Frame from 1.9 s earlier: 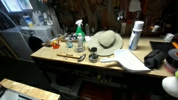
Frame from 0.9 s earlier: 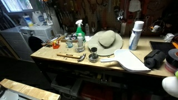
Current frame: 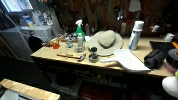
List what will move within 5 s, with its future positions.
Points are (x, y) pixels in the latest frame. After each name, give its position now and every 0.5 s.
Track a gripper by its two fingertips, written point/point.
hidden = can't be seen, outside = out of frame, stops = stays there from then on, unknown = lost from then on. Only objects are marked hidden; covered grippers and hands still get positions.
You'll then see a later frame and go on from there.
gripper: outside outside outside outside outside outside outside outside outside (62, 6)/(59, 6) (61, 12)/(59, 12)

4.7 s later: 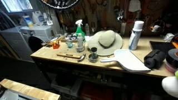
gripper: (62, 13)/(59, 13) (62, 14)/(60, 14) (61, 31)/(59, 30) (59, 28)/(58, 27) (63, 24)/(62, 22) (71, 30)/(70, 29) (71, 34)/(69, 33) (68, 37)/(67, 36) (70, 38)/(69, 37) (75, 39)/(73, 38) (76, 40)/(73, 39)

